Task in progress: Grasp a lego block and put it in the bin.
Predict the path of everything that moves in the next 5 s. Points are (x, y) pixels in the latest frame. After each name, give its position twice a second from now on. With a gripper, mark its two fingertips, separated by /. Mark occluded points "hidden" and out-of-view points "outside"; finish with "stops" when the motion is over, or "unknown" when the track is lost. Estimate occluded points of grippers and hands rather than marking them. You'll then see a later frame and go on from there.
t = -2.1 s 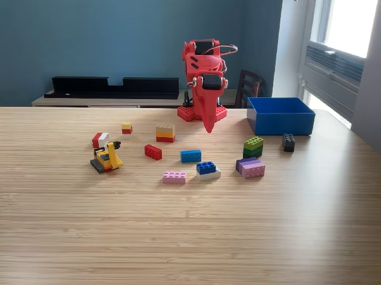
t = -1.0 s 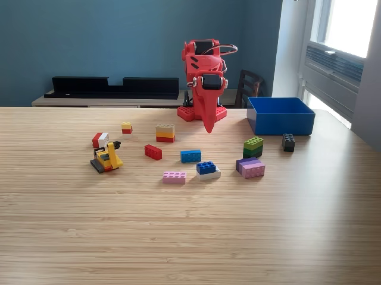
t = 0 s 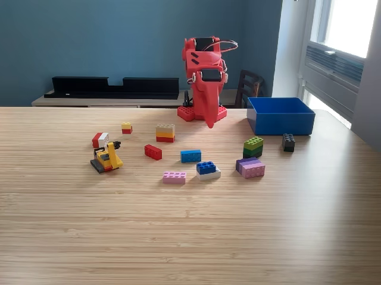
purple and pink lego stack: (250, 167) (250, 167) (250, 167) (250, 167) (250, 167) (248, 165) (245, 161) (251, 135) (281, 88) (286, 86) (286, 97)
gripper: (211, 128)/(213, 123) (216, 116)/(219, 110) (224, 127)/(233, 128) (229, 147)/(239, 155) (247, 163)/(263, 177) (253, 171)/(260, 179) (251, 173)/(255, 179) (251, 132)/(256, 135) (284, 89)/(294, 89) (279, 89)/(289, 91) (283, 91)/(294, 93)

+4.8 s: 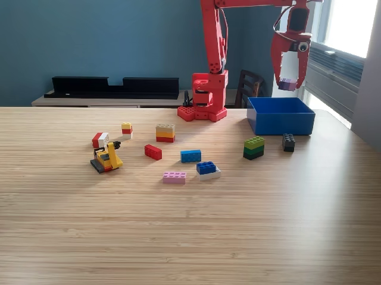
purple and pink lego stack: (288, 84) (285, 116) hidden hidden hidden hidden hidden hidden hidden hidden hidden
gripper: (281, 87)/(292, 88) (282, 94)/(300, 99) (290, 91)/(293, 91) (276, 93)/(276, 93) (251, 106)/(251, 106) (237, 114)/(237, 114) (241, 119)/(241, 119) (270, 118)/(270, 118) (287, 115)/(302, 116) (282, 122)/(308, 124) (278, 142)/(303, 148)

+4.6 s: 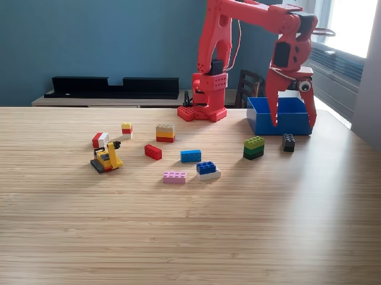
black lego block: (288, 142) (287, 141) (286, 140) (295, 126) (304, 106) (299, 91) hidden hidden hidden hidden hidden
gripper: (279, 127)/(304, 131) (278, 143)/(302, 149) (279, 143)/(284, 144) (293, 129)/(298, 131) (309, 104)/(315, 105) (293, 92)/(298, 93) (277, 96)/(285, 98) (285, 92)/(297, 96) (296, 78)/(296, 78) (286, 76)/(286, 76) (286, 76)/(286, 76)

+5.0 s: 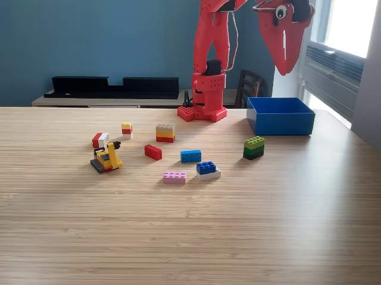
blue and white lego stack: (208, 171) (208, 171) (208, 171) (208, 171) (208, 171) (208, 171) (208, 171) (206, 170) (209, 161) (238, 125) (267, 93)
gripper: (286, 76)/(286, 76) (286, 77)/(286, 77) (245, 108)/(246, 108) (213, 145)/(213, 146) (213, 146)/(217, 150) (212, 152)/(217, 157) (208, 167)/(213, 176) (208, 172)/(210, 176) (207, 172)/(207, 175) (219, 150)/(219, 152) (270, 98)/(274, 99)

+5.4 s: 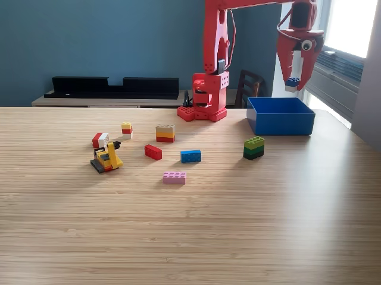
gripper: (291, 89)/(296, 90) (288, 89)/(306, 93) (286, 92)/(287, 92) (277, 105)/(277, 105) (277, 105)/(277, 105) (278, 106)/(278, 106) (222, 121)/(222, 121) (186, 143)/(186, 143) (181, 153)/(177, 154) (170, 170)/(164, 177) (170, 176)/(164, 185)

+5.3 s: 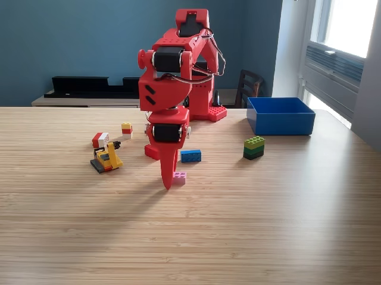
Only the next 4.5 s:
pink lego brick: (174, 178) (174, 178) (174, 168) (204, 135) (280, 88) (294, 91) (293, 103) (293, 113) stops
gripper: (173, 178)/(169, 187) (180, 179)/(179, 182) (179, 182)/(177, 185) (194, 133)/(192, 133) (280, 92)/(284, 92) (294, 94)/(298, 94) (289, 97)/(294, 98) (286, 95)/(303, 98) (292, 89)/(292, 89) (266, 90)/(266, 90)

